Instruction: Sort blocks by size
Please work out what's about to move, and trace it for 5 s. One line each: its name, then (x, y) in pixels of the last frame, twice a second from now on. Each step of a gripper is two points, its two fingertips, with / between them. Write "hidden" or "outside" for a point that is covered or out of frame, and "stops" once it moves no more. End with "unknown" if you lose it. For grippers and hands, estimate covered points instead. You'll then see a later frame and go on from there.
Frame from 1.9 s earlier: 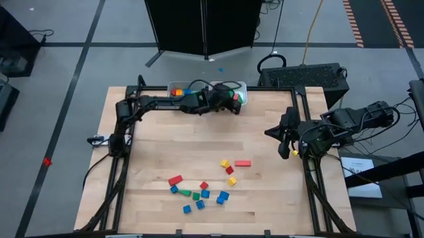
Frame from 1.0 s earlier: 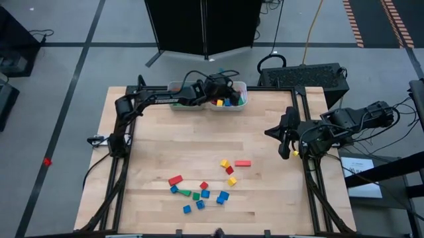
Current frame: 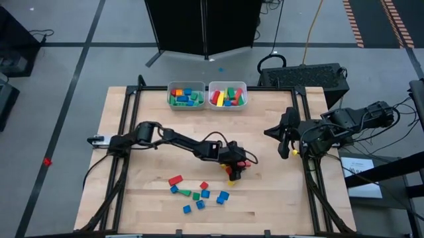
long red block: (242, 163) (242, 161) (232, 119) (226, 93) hidden (218, 102) stops
red cube: (229, 170) (229, 170) (229, 170) (229, 170) (229, 170) (229, 170) (229, 170) (231, 169) (239, 144) hidden hidden
robot's left gripper: (244, 160)/(245, 169) (242, 158)/(243, 161) (240, 101)/(242, 103) (228, 92)/(235, 99) (233, 137)/(232, 147) (236, 160)/(230, 171) (234, 166)/(228, 176) (232, 167)/(230, 172) (241, 142)/(242, 147) (204, 90)/(207, 93) (192, 94)/(198, 100)

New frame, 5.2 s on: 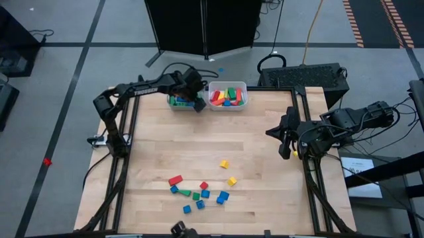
yellow cube: (225, 164) (225, 164) (225, 164) (225, 163) (225, 162) hidden hidden hidden (190, 104) stops
robot's left gripper: (197, 98)/(203, 105) (223, 134)/(223, 145) (222, 144)/(221, 156) (226, 158)/(224, 169) (226, 162)/(225, 167) (230, 132)/(231, 136) (200, 91)/(203, 94) (203, 102)/(210, 110) (227, 145)/(225, 160) (231, 162)/(235, 176) (232, 165)/(239, 178)

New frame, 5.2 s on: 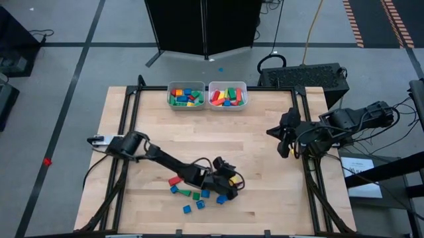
yellow cube: (233, 180) (233, 180) (230, 177) hidden hidden hidden hidden (188, 100) stops
robot's left gripper: (236, 168)/(243, 182) (227, 170)/(234, 183) (223, 174)/(227, 182) (224, 153)/(226, 158) (202, 98)/(205, 101) (189, 93)/(195, 99) (204, 131)/(202, 142) (212, 170)/(206, 182) (219, 181)/(218, 196) (226, 194)/(225, 209) (221, 195)/(221, 205)

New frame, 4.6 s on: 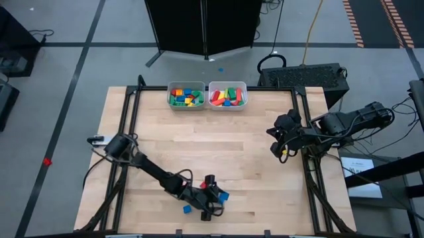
blue cube: (220, 200) (220, 199) (214, 172) (198, 117) (186, 98) (187, 103) stops
green wedge block: hidden hidden hidden (185, 192) (185, 192) (185, 192) (185, 192) (185, 193) (185, 193) (188, 187) (182, 123)
robot's left gripper: (225, 194)/(224, 208) (222, 196)/(222, 204) (220, 187)/(220, 190) (192, 101)/(194, 103) (182, 94)/(186, 99) (187, 131)/(188, 139) (187, 174)/(186, 184) (186, 184)/(185, 195) (186, 187)/(185, 198) (190, 188)/(190, 189) (190, 126)/(191, 127)

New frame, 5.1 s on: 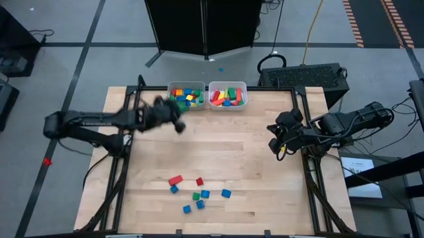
green wedge block: (180, 108) (179, 101) (179, 99) (180, 99) (180, 99) (180, 99) (180, 99) (180, 99) hidden hidden (180, 99)
red rectangular block: (175, 180) (175, 180) (175, 180) (175, 180) (175, 180) (176, 177) (181, 168) (189, 120) (195, 96) stops
robot's left gripper: (184, 109)/(185, 110) (180, 89)/(183, 93) (183, 132)/(185, 140) (174, 168)/(178, 176) (171, 174)/(175, 183) (171, 176)/(175, 184) (174, 174)/(176, 178) (189, 119)/(192, 121) (193, 95)/(196, 97) (191, 94)/(199, 99) (199, 147)/(200, 157)

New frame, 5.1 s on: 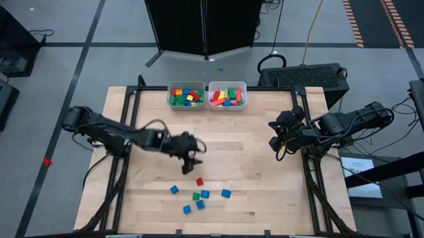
red cube: (199, 181) (199, 181) (199, 181) (200, 180) (197, 162) (187, 120) (180, 96) (177, 99) stops
robot's left gripper: (201, 151)/(202, 162) (200, 171)/(202, 182) (200, 175)/(203, 186) (199, 173)/(203, 181) (203, 172)/(206, 175) (188, 103)/(191, 106) (176, 91)/(182, 95) (192, 123)/(196, 132) (194, 169)/(194, 184) (196, 188)/(195, 204) (197, 189)/(198, 202)

